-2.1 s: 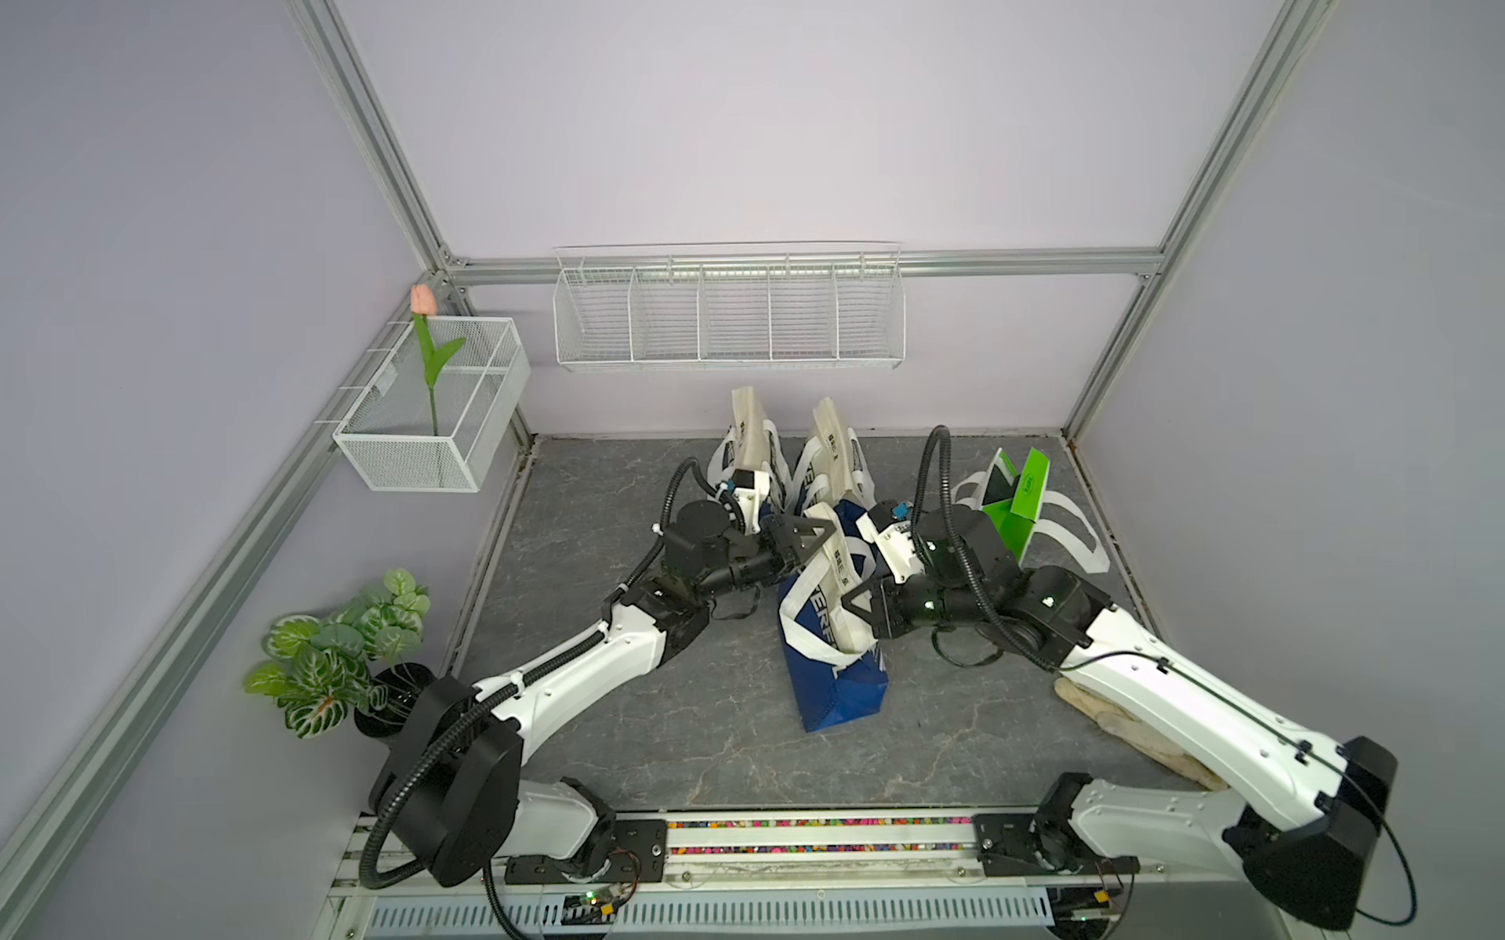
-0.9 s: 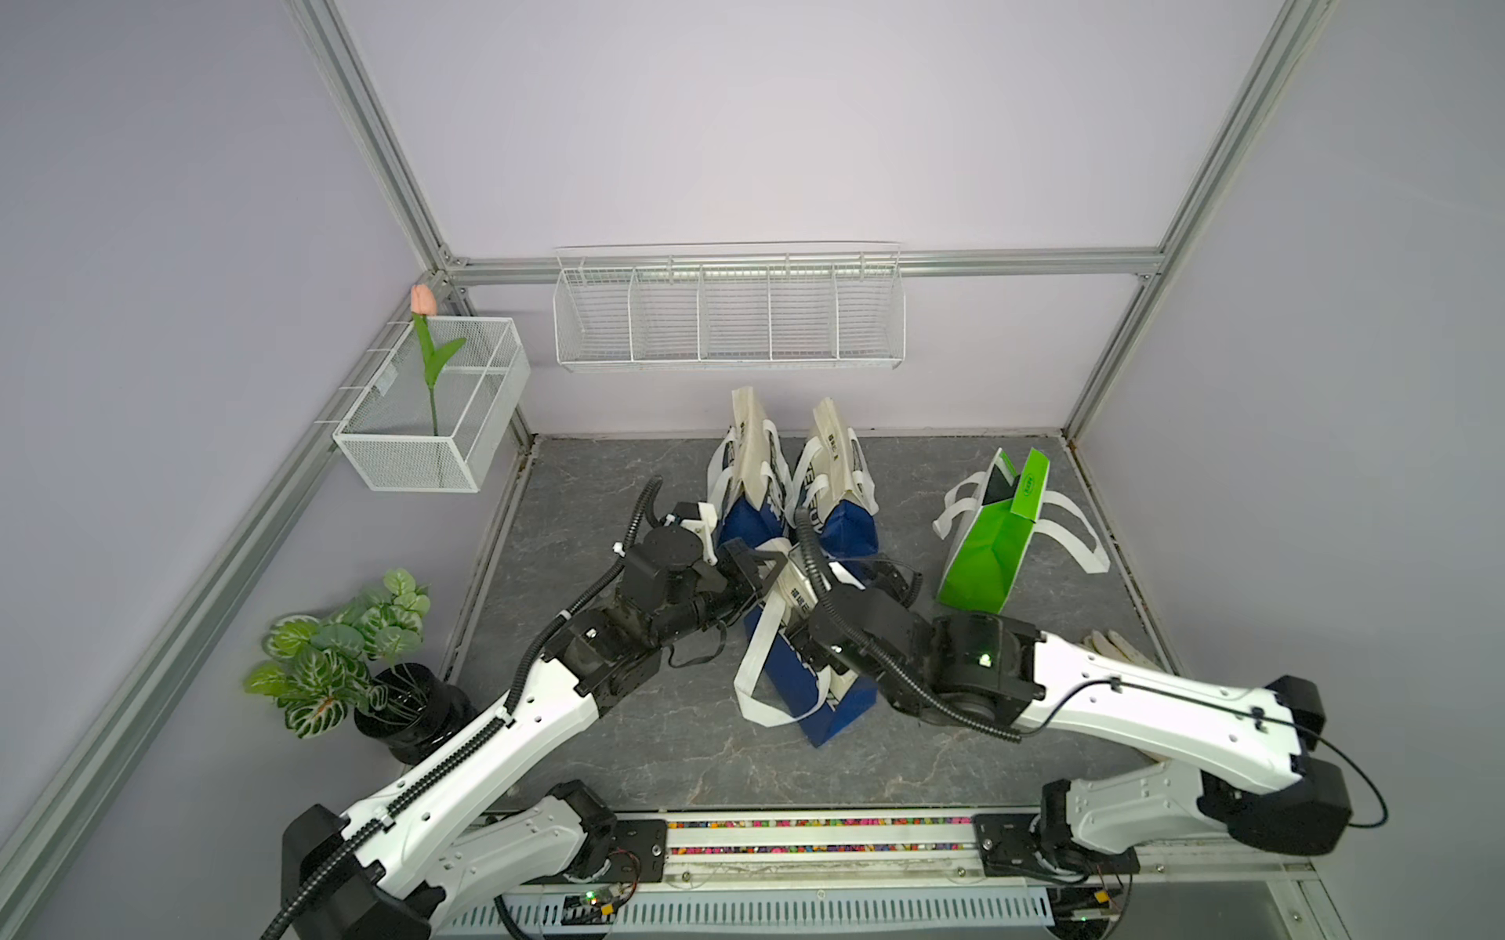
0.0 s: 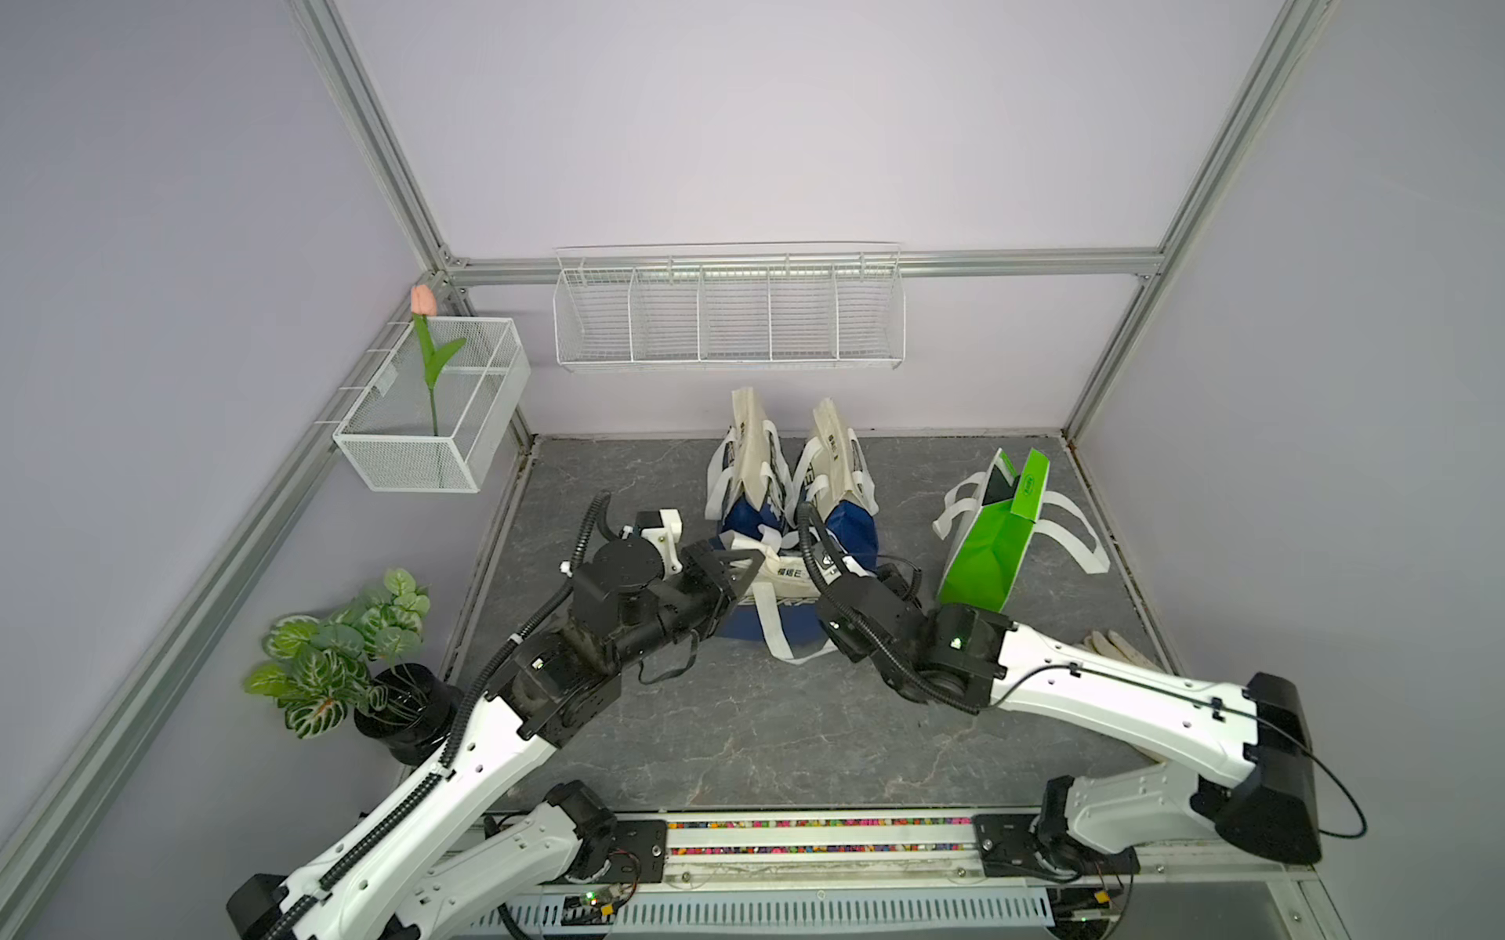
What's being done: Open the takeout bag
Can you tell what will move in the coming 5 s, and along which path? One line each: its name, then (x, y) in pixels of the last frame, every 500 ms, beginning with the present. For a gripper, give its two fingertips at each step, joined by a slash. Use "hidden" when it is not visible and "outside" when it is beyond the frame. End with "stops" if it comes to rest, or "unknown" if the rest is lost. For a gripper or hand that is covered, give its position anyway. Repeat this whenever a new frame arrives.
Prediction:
blue and cream takeout bag: (778, 595) (795, 649) (795, 644) (774, 623) (781, 628) (789, 632) (801, 626) (804, 636) (797, 628) (785, 649) (783, 679)
left gripper: (764, 552)/(750, 578) (767, 576)/(750, 599) (774, 571)/(757, 597) (757, 564)/(741, 590) (773, 566)/(754, 595) (794, 568)/(772, 601) (810, 564)/(787, 599) (794, 575)/(779, 599) (779, 586)/(764, 609) (771, 587)/(752, 616) (774, 597)/(755, 625)
right gripper: (811, 597)/(818, 613) (816, 613)/(825, 630) (767, 611)/(776, 625) (776, 604)/(785, 618) (796, 607)/(806, 622) (798, 611)/(809, 625) (804, 604)/(813, 618) (782, 617)/(792, 631) (804, 623)/(812, 640) (838, 658)/(846, 676) (849, 698)/(879, 676)

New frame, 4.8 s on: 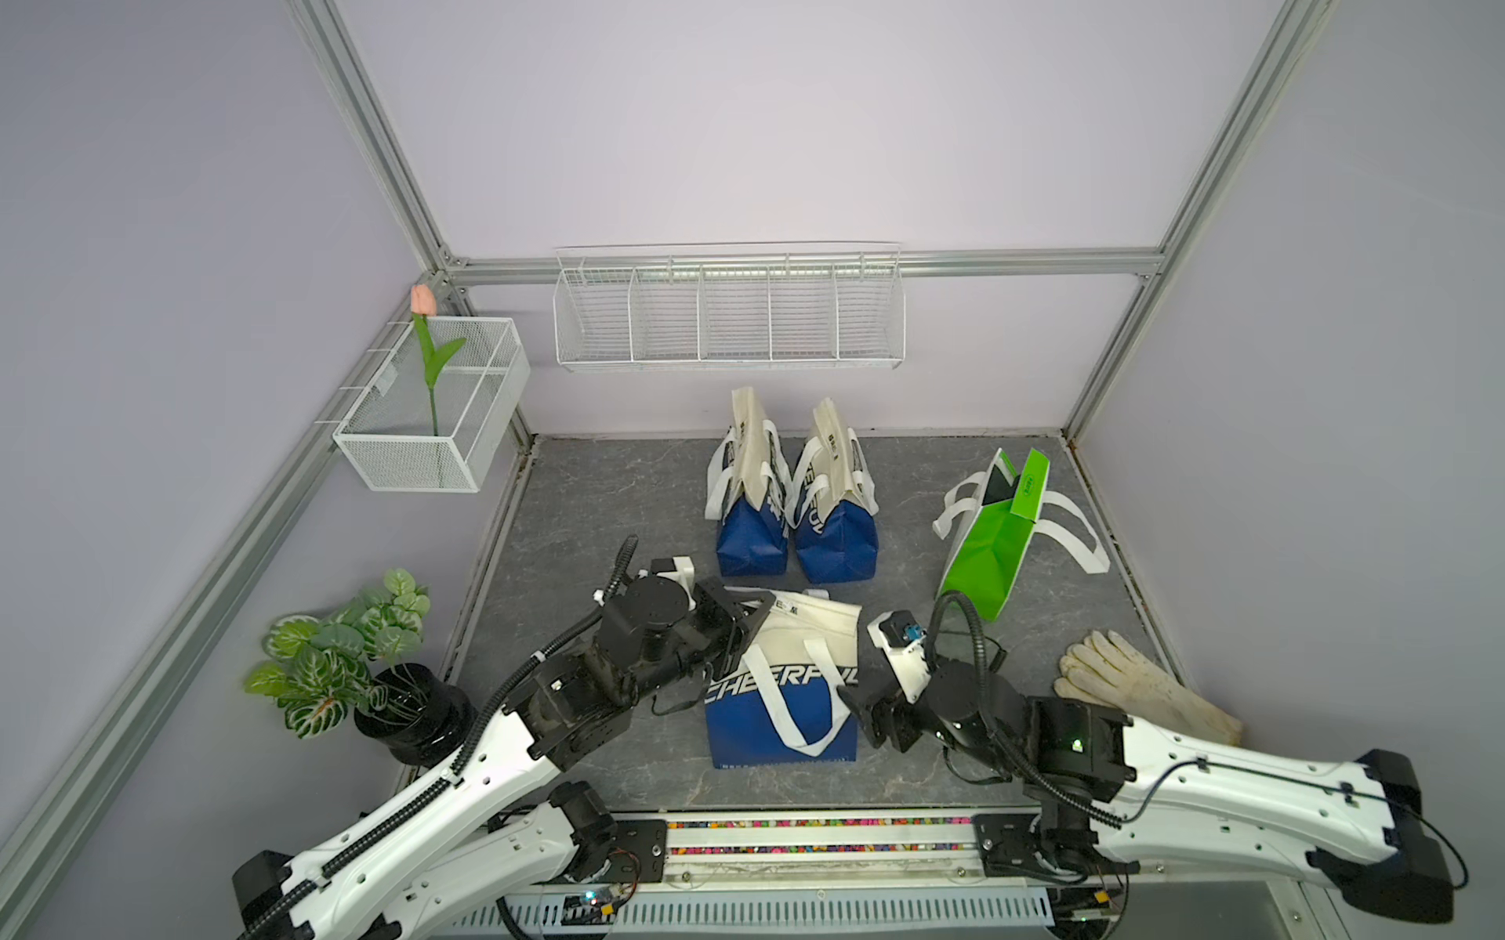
blue and cream takeout bag: (783, 679) (784, 678) (785, 675) (783, 670) (803, 651) (800, 635) stops
left gripper: (774, 597)/(755, 625) (775, 596)/(757, 625) (782, 595)/(763, 625) (799, 593)/(779, 621) (810, 590)/(787, 618) (796, 588)/(776, 616) (792, 584)/(773, 612) (787, 581)/(770, 609) (786, 576)/(769, 604) (789, 554)/(774, 579) (780, 630)/(775, 644)
right gripper: (842, 691)/(854, 707) (849, 692)/(883, 659) (832, 654)/(845, 662) (826, 647)/(835, 659) (846, 638)/(855, 650) (852, 656)/(862, 667) (842, 651)/(849, 665) (800, 638)/(811, 651) (783, 601)/(795, 615) (812, 589)/(824, 604) (822, 583)/(831, 600)

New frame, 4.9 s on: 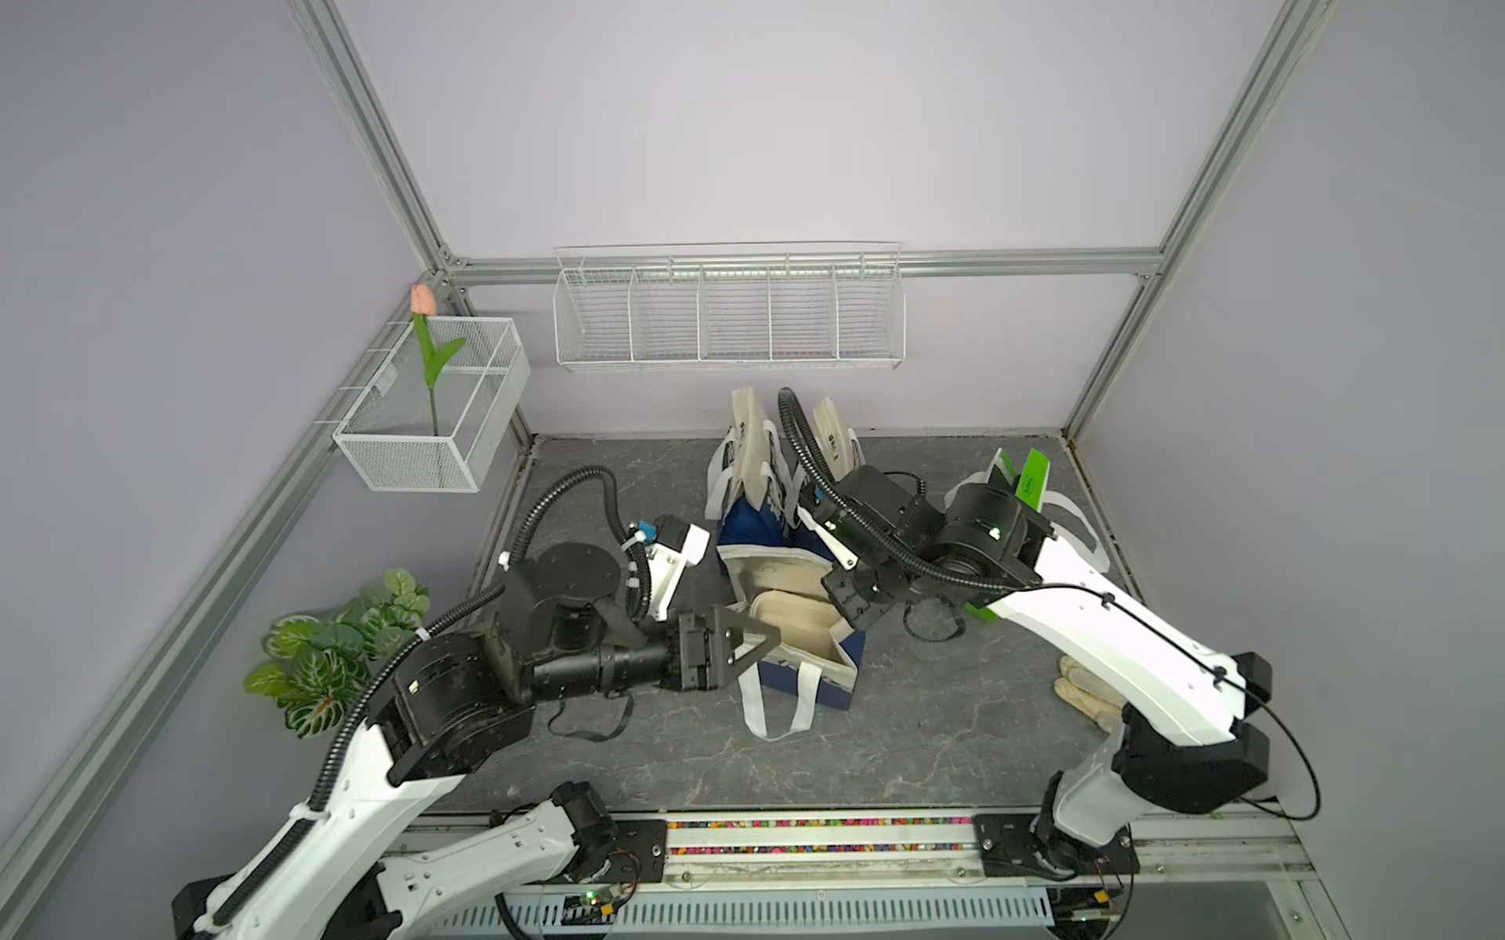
blue and cream takeout bag: (790, 630) (791, 630) (793, 630) (762, 623) (697, 568) (626, 510) (582, 508) (576, 491) (571, 497) stops
blue and cream takeout bag: (832, 498) (832, 498) (832, 498) (832, 498) (832, 498) (832, 498) (832, 498) (832, 498) (832, 498) (841, 522) (848, 573)
left gripper: (778, 630)/(774, 644) (786, 630)/(780, 644) (785, 633)/(778, 646) (718, 626)/(713, 640) (655, 562)/(650, 576) (601, 493)/(596, 506) (579, 479)/(571, 491) (579, 477)/(569, 489) (581, 477)/(567, 489) (608, 480)/(602, 504) (728, 530)/(725, 560)
right gripper: (823, 583)/(832, 599) (818, 584)/(828, 601) (812, 587)/(824, 604) (806, 583)/(818, 599) (746, 535)/(756, 550) (682, 486)/(691, 497) (707, 481)/(718, 496) (810, 474)/(825, 503) (824, 464)/(835, 486) (835, 488)/(845, 505) (863, 548)/(872, 566)

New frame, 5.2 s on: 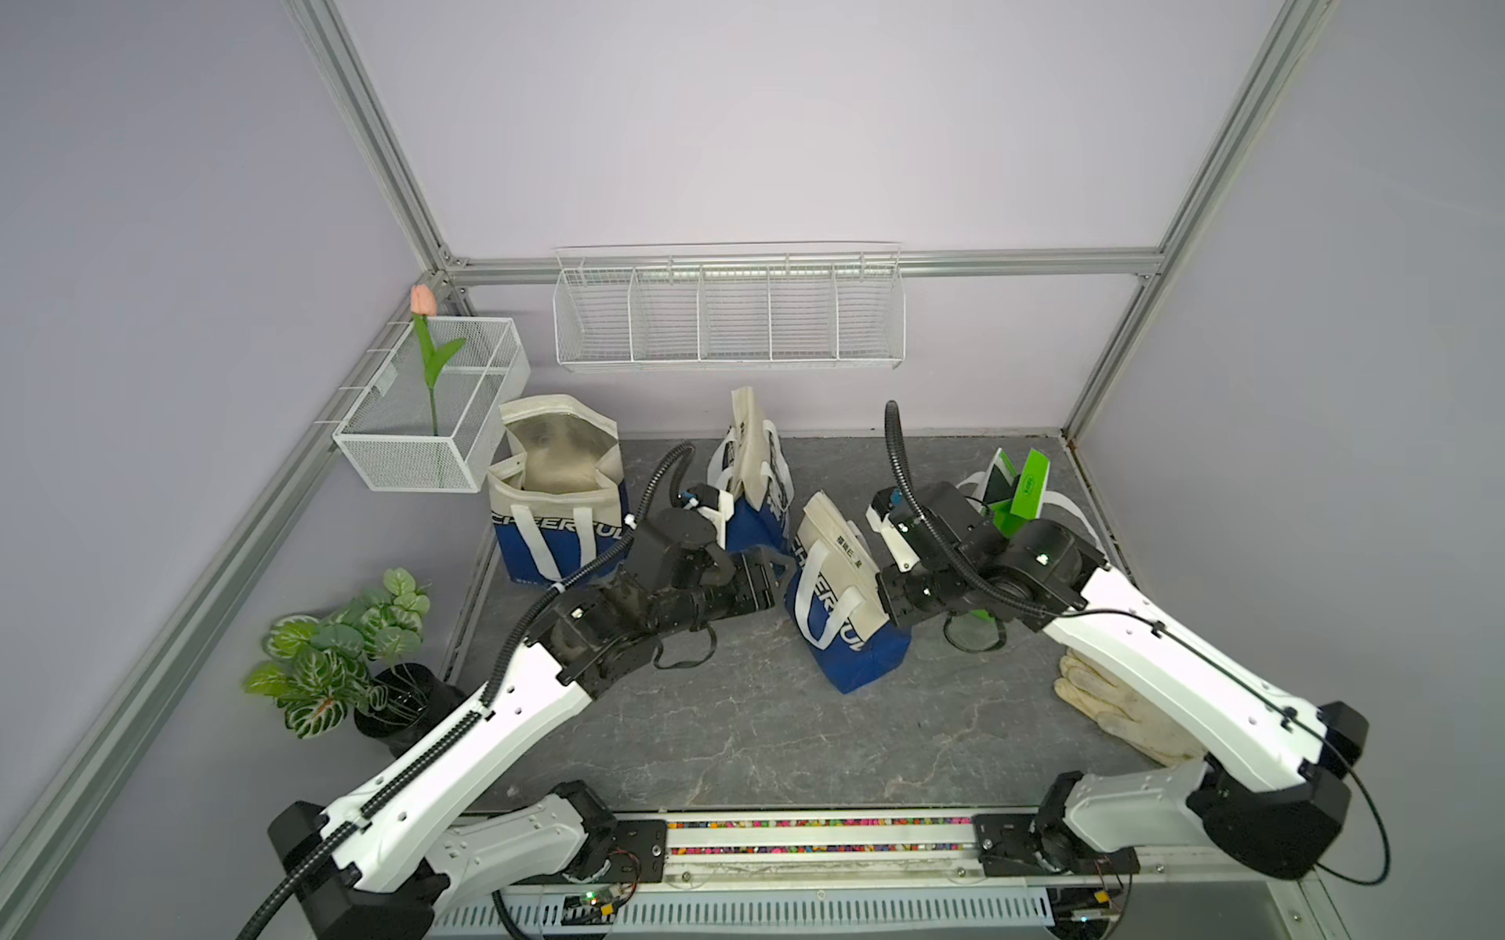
left gripper: (797, 562)/(790, 590) (793, 559)/(783, 585) (812, 546)/(800, 572) (820, 535)/(803, 565) (828, 524)/(807, 557) (825, 522)/(804, 559) (821, 524)/(802, 562) (796, 537)/(780, 570) (790, 540)/(776, 572) (802, 538)/(787, 570) (825, 535)/(805, 569)
right gripper: (877, 578)/(887, 597) (851, 580)/(860, 597) (840, 558)/(849, 574) (845, 562)/(853, 576) (849, 566)/(856, 578) (854, 566)/(861, 578) (858, 564)/(868, 576) (848, 566)/(858, 581) stops

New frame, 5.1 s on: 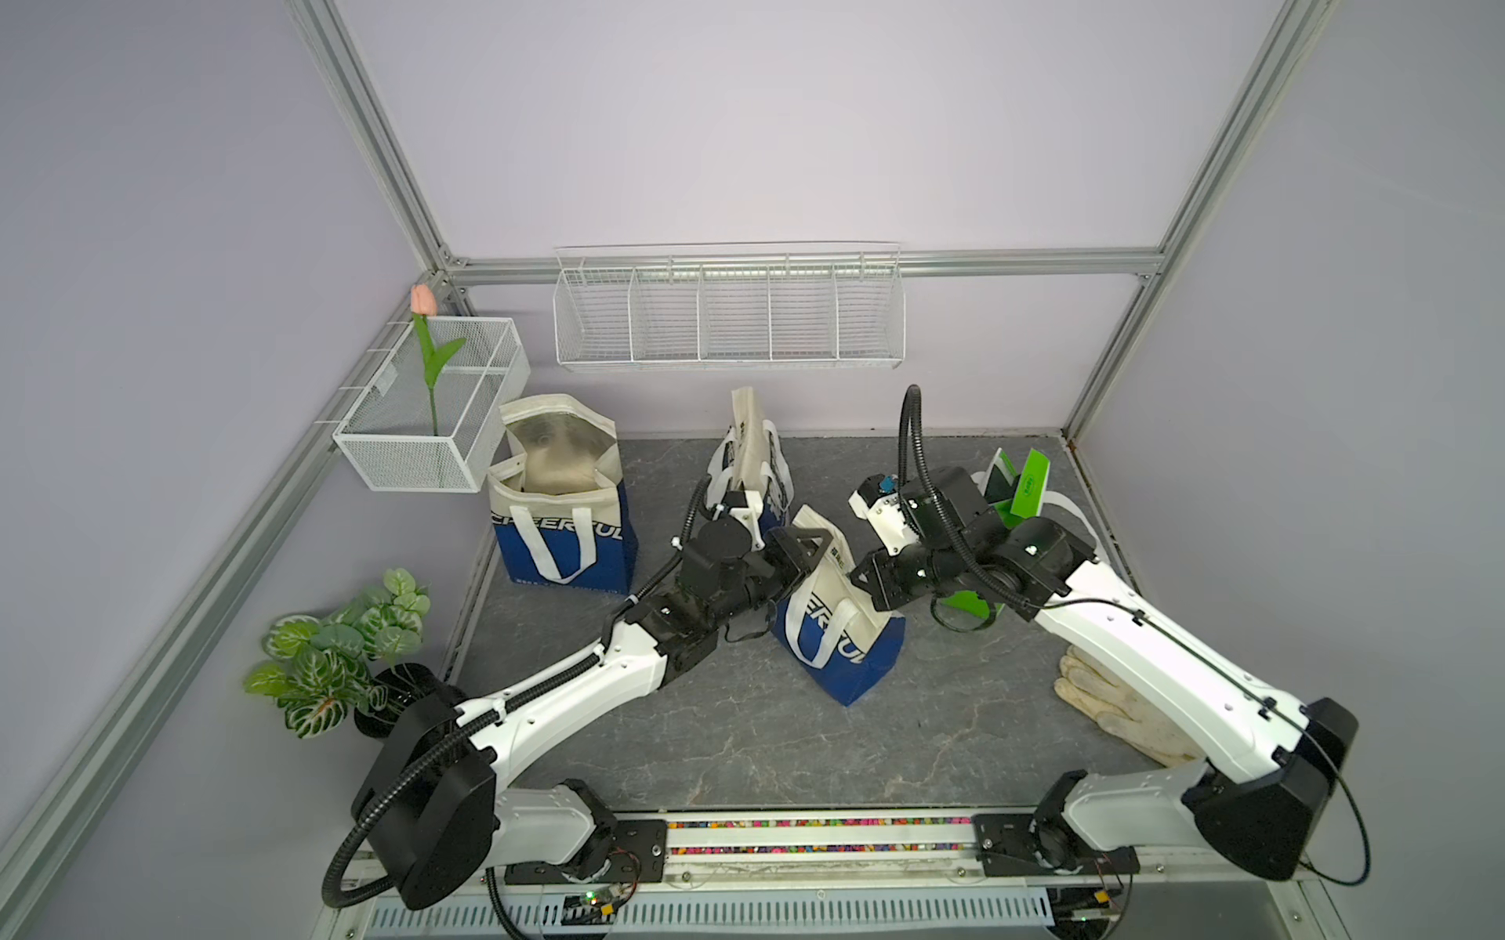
blue and cream takeout bag: (839, 611) (837, 613) (825, 613) (827, 616) (829, 618) (829, 620) (821, 620) (814, 620) (810, 625) stops
left gripper: (830, 533)/(809, 569) (821, 538)/(799, 571) (811, 545)/(790, 576) (819, 544)/(797, 576) (828, 542)/(805, 576) (833, 542)/(810, 577) (819, 550)/(799, 583) (805, 559)/(788, 589) stops
right gripper: (849, 573)/(858, 587) (842, 576)/(851, 587) (854, 583)/(863, 597) (851, 583)/(861, 596) (849, 583)/(858, 595) (845, 585)/(854, 597) (834, 600)/(843, 613) (823, 616)/(832, 629) (825, 635)/(834, 649) (847, 660)/(856, 674) (840, 655)/(849, 668)

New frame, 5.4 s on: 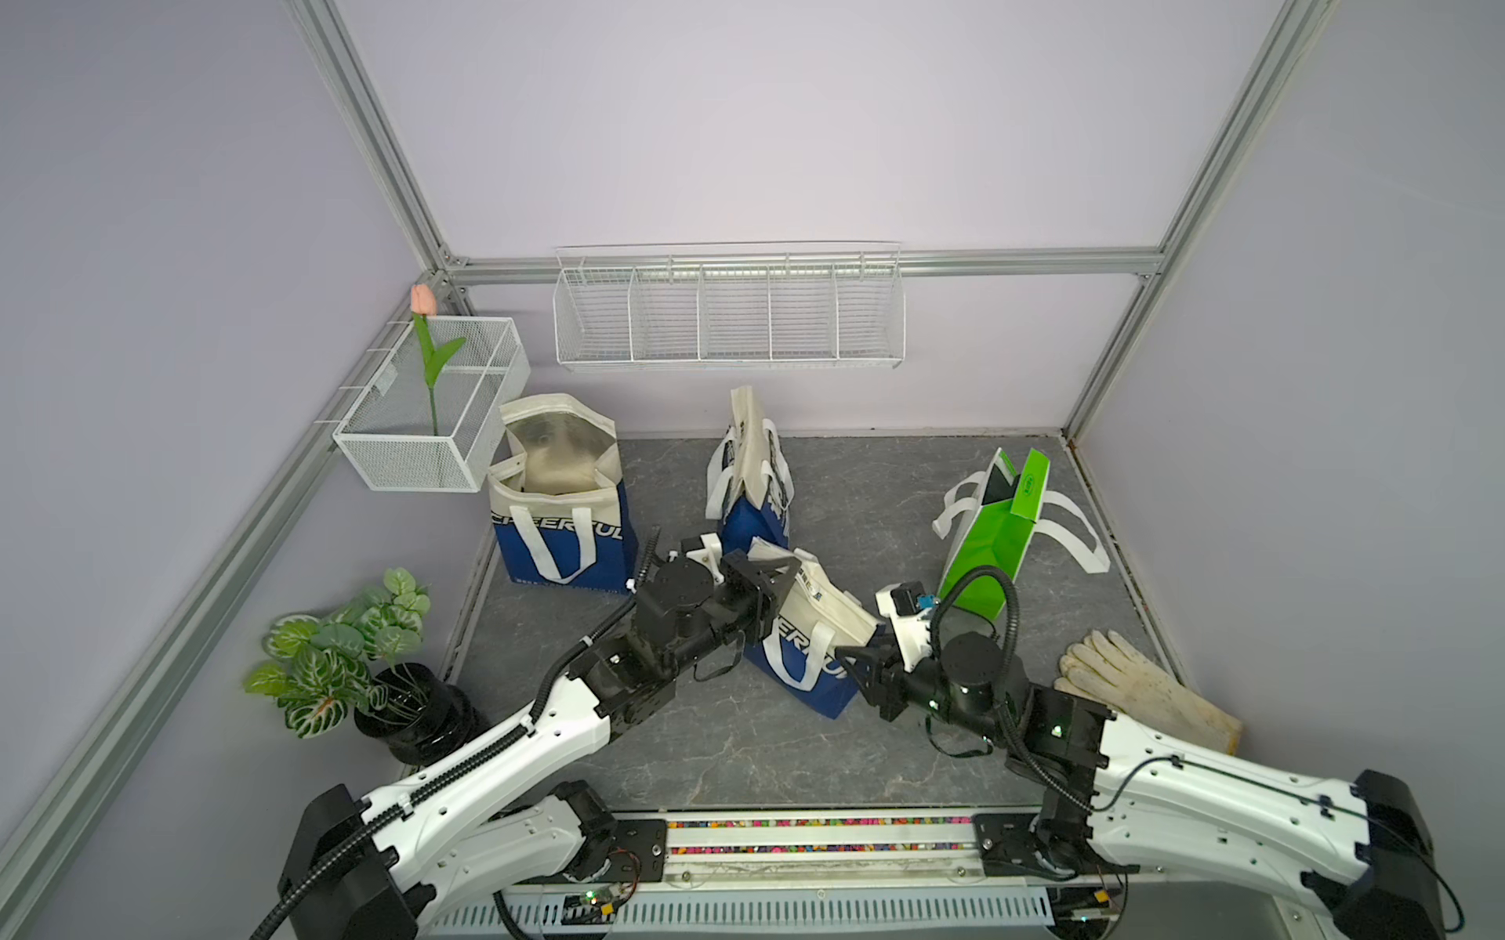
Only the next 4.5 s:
blue and cream takeout bag: (811, 632) (816, 636) (820, 635) (838, 624) (835, 596) (835, 684) (837, 637) (837, 634) (868, 642) (858, 644)
left gripper: (799, 564)/(781, 597) (816, 562)/(794, 595) (836, 564)/(810, 599) (846, 562)/(820, 597) (836, 549)/(812, 584) (839, 566)/(816, 599) (828, 562)/(809, 595) (839, 557)/(816, 587) (807, 620)/(804, 637) (863, 656)/(856, 670)
right gripper: (835, 651)/(844, 663) (843, 646)/(853, 658) (849, 642)/(858, 654) (873, 628)/(882, 642) (881, 627)/(891, 642) (851, 611)/(861, 627) (835, 609)/(847, 623) (849, 585)/(861, 602) (894, 562)/(903, 580) (887, 562)/(896, 580)

